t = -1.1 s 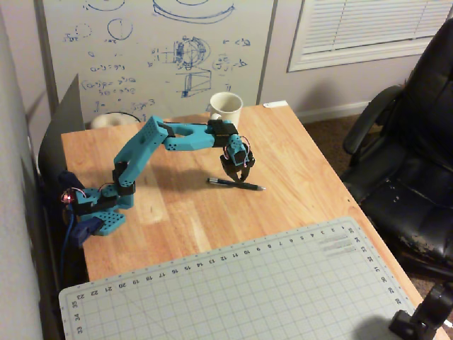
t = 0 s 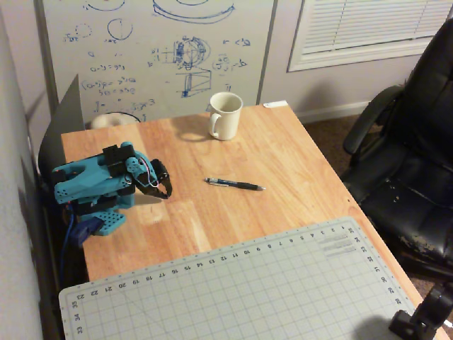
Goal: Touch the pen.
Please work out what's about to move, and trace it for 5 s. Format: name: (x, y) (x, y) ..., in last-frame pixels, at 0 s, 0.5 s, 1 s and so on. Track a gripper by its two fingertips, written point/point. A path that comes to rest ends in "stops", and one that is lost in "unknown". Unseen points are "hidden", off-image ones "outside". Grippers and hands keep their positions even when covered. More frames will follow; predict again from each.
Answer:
black robot gripper: (167, 198)/(170, 196) (167, 198)/(170, 196) (169, 195)/(172, 193) (182, 181)/(184, 179) (210, 175)/(212, 172) (237, 168)/(240, 166) (248, 176)/(250, 174) (249, 183)/(252, 181) stops

